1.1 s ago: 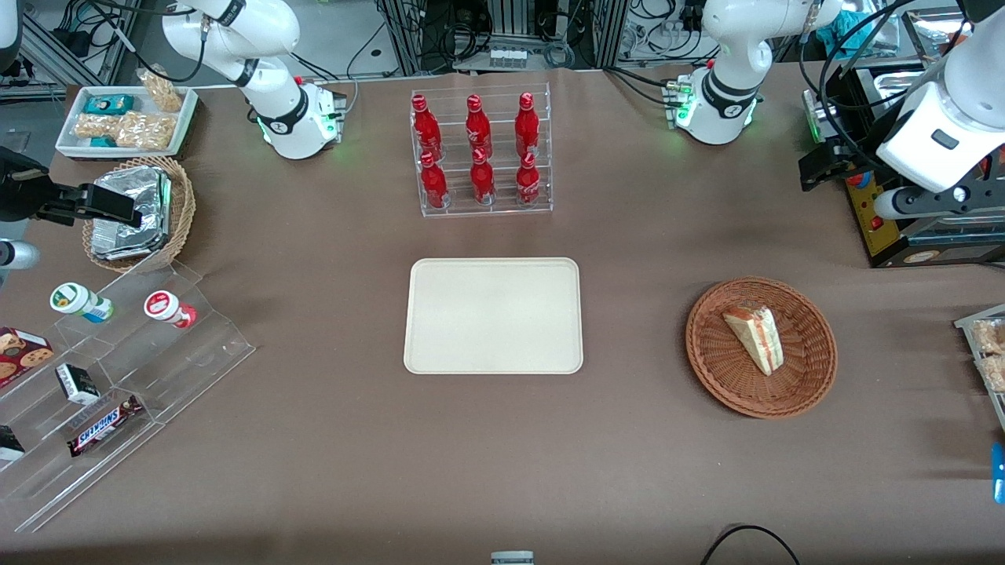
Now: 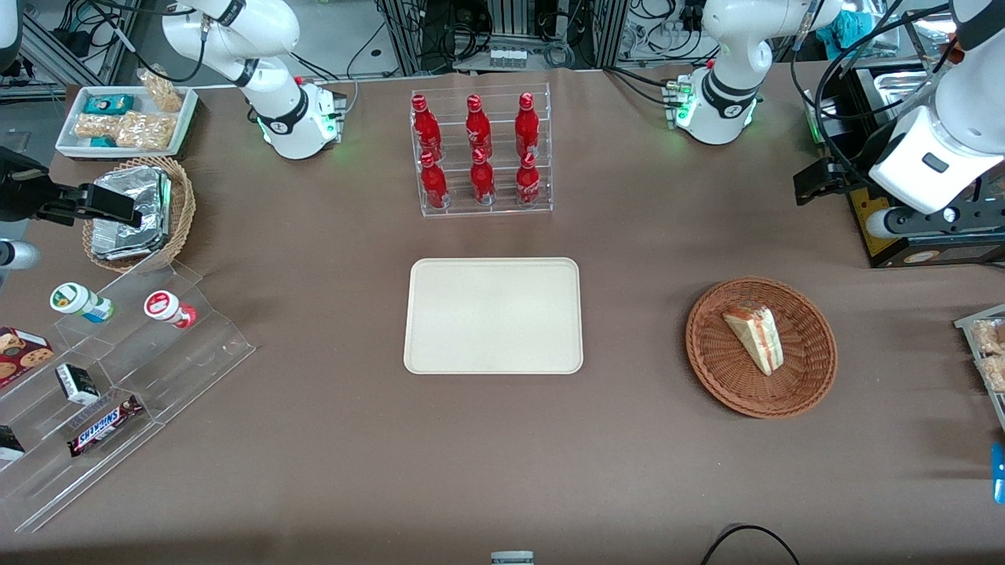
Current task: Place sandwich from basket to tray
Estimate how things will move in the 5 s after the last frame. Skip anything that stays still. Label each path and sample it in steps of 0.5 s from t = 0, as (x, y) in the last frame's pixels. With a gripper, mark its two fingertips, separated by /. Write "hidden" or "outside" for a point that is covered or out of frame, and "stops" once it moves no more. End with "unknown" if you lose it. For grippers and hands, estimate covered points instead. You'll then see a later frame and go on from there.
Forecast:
triangular sandwich: (757, 337) (757, 337) (757, 337) (757, 337) (757, 337) (757, 337) (718, 331) (661, 321) (602, 312) (537, 303) (502, 300)
gripper: (801, 199)/(867, 193) (801, 204)/(866, 198) (823, 238)/(880, 226) (779, 310)/(821, 292) (750, 327)/(785, 310) (734, 337)/(768, 319) (740, 334)/(754, 326) (722, 328)/(730, 325) (588, 288)/(596, 287) (511, 278)/(520, 278) (495, 286)/(507, 286)

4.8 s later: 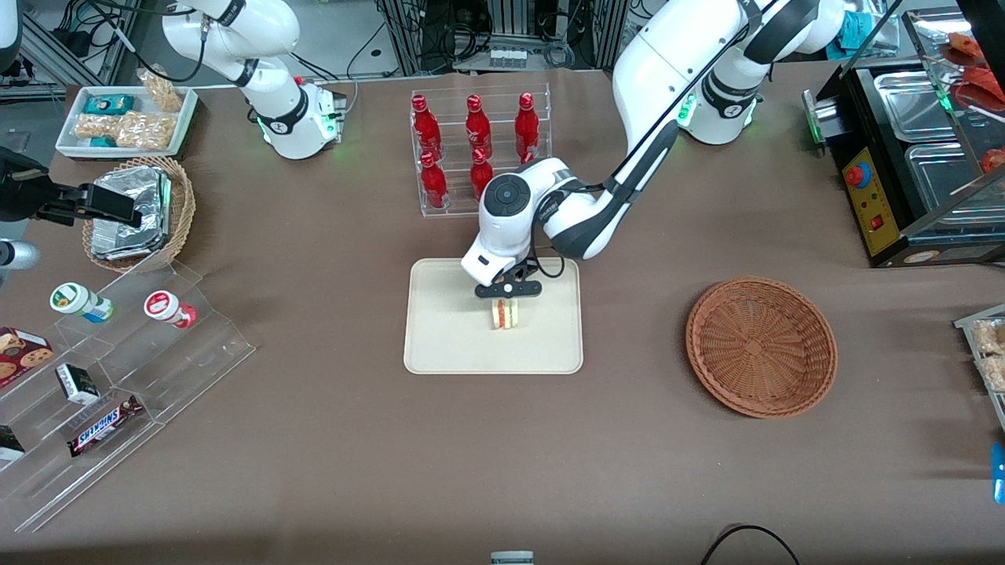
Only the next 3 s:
gripper: (500, 283)/(509, 282) (485, 291)/(511, 289) (481, 293)/(522, 288) (602, 302)/(652, 286) (740, 257)/(798, 245) (796, 205)/(861, 192) (795, 210)/(859, 195)

